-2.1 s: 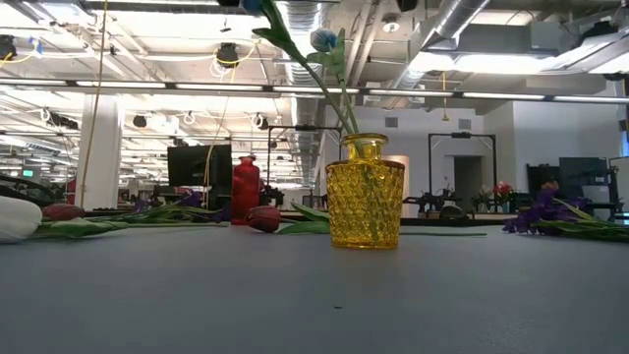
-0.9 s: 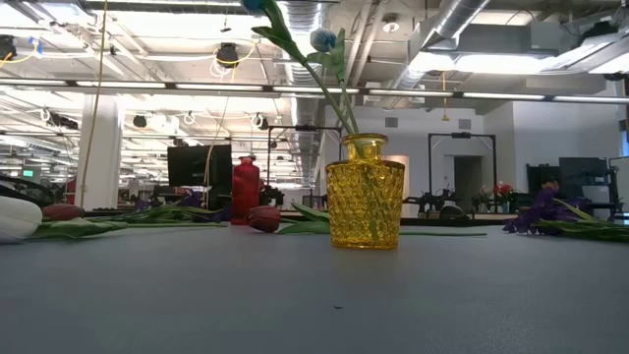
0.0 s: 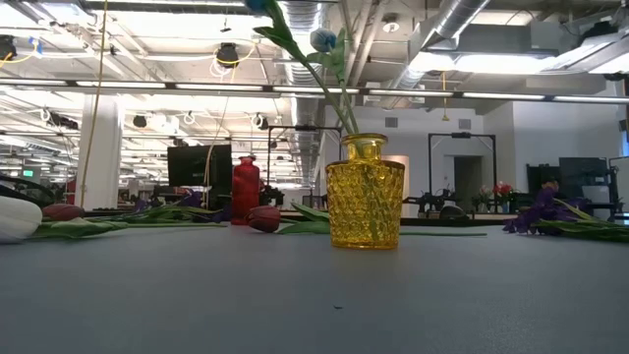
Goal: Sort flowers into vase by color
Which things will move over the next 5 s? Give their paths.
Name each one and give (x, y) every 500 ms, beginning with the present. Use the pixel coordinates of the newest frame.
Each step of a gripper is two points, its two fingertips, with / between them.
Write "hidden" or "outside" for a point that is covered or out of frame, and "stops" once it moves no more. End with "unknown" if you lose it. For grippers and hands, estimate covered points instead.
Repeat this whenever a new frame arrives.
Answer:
blue tulip: (316, 87) (319, 89) (326, 91) (333, 95) (336, 96) (333, 93) stops
flower with long green stem: (345, 8) (353, 32) (359, 55) (356, 73) (356, 83) (359, 89) stops
white tulip: (77, 224) (77, 224) (77, 224) (77, 224) (77, 224) (77, 224) (77, 224) (77, 224) (77, 224) (77, 224) (104, 181)
robot's left gripper: outside outside outside (356, 2)/(356, 2) (362, 29)/(363, 28) (332, 59)/(335, 38) (230, 29)/(217, 8) (177, 106)/(178, 98) (160, 202)/(171, 197) (141, 238)/(151, 238) (166, 221)/(167, 220)

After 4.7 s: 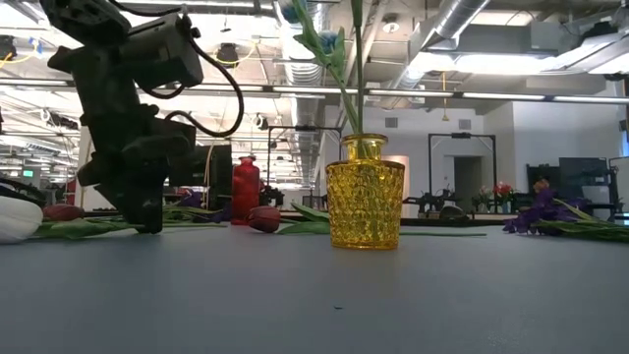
white tulip: (78, 224) (122, 152) (165, 80) (209, 8) hidden hidden hidden hidden hidden hidden (374, 25)
robot's left gripper: (139, 243)/(149, 243) (199, 183)/(199, 183) (234, 70)/(234, 70) outside outside outside outside outside outside outside outside

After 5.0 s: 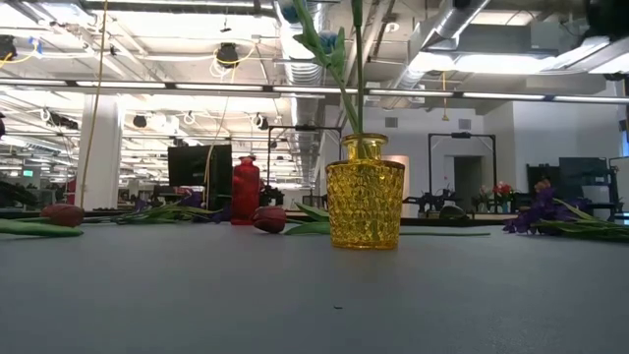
blue tulip: (332, 88) (332, 88) (318, 87) stops
white tulip: (374, 25) (374, 59) (376, 67) (376, 73) (385, 77) (394, 82) stops
robot's left gripper: outside outside outside outside outside outside outside outside outside outside (244, 5)/outside
robot's right gripper: outside outside (366, 15)/(366, 17) (365, 23)/(365, 32) (365, 28)/(362, 61) (397, 22)/(385, 73) (434, 45)/(423, 86) (465, 72)/(457, 101) (449, 70)/(450, 96) (415, 64)/(424, 88) (396, 138)/(399, 153)

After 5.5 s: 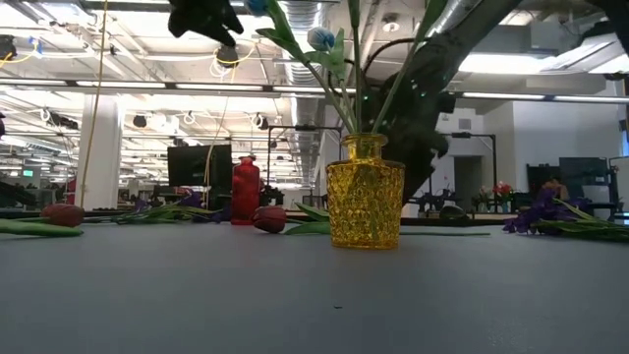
red tulip: (344, 224) (344, 224) (360, 220) (348, 114) (329, 15) (314, 4) (313, 4) (313, 4) (310, 6) (307, 7) (294, 17)
robot's left gripper: (234, 45)/(241, 35) (230, 51)/(234, 39) (226, 24)/(228, 9) (241, 24)/(241, 8) (279, 33)/(281, 16) (307, 41)/(308, 23) (310, 28)/(312, 10) (324, 38)/(327, 20) (321, 35)/(324, 24) (323, 26)/(323, 26) (302, 39)/(302, 39)
robot's right gripper: (392, 212)/(383, 222) (367, 247)/(365, 247) (374, 223)/(374, 223) (346, 116)/(346, 116) (330, 16)/(330, 17) (313, 8)/(313, 9) (314, 8)/(314, 9) (314, 8)/(314, 8) (313, 6)/(313, 7) (313, 9)/(314, 13) (322, 12)/(328, 35)

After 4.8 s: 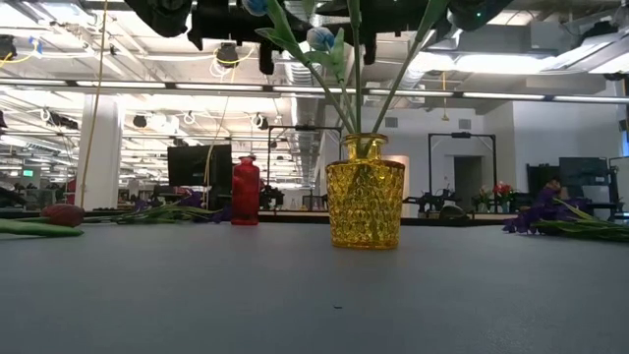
red tulip: (306, 8) (276, 31) (258, 63) (252, 81) (257, 92) (261, 103) (264, 121) (265, 133) stops
robot's left gripper: (316, 32)/(316, 32) (280, 62)/(280, 62) (263, 84)/(263, 84) (254, 104)/(254, 104) (261, 114)/(261, 114) (263, 122)/(263, 122) (251, 129)/(256, 127) (214, 131)/(220, 123) (129, 140)/(143, 128) (35, 182)/(54, 178) (17, 216)/(36, 217)
robot's right gripper: (316, 13)/(320, 29) (324, 23)/(331, 47) (324, 31)/(332, 54) (324, 33)/(332, 56) (324, 34)/(332, 57) (324, 34)/(332, 57) (324, 34)/(332, 57) (324, 34)/(332, 57) (323, 32)/(330, 54) (322, 32)/(330, 54) (323, 38)/(330, 59)

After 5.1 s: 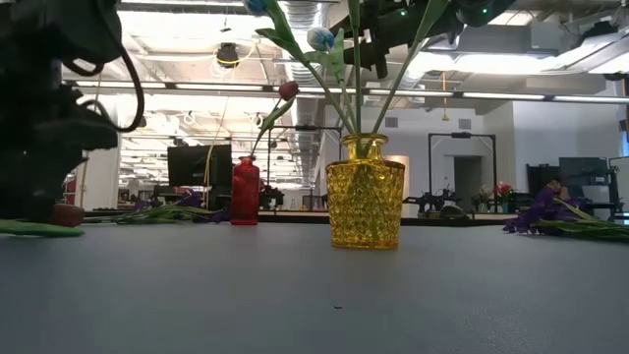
red tulip: (31, 221) (44, 222) (146, 109) (219, 48) (240, 64) (247, 77) (249, 86) (251, 102) (252, 113) (251, 117) (250, 122)
robot's left gripper: (17, 229)/(37, 229) (44, 227)/(48, 227) (193, 87)/(193, 87) (231, 10)/(231, 10) (242, 30)/(242, 30) (248, 38)/(248, 38) (247, 45)/(247, 45) (261, 71)/(261, 71) (258, 93)/(258, 93) (253, 102)/(258, 100) (240, 86)/(249, 80)
robot's right gripper: (323, 37)/(330, 59) (322, 36)/(329, 58) (322, 42)/(330, 64) (318, 37)/(325, 62) (316, 35)/(323, 62) (317, 36)/(324, 64) (318, 39)/(325, 66) (320, 44)/(328, 70) stops

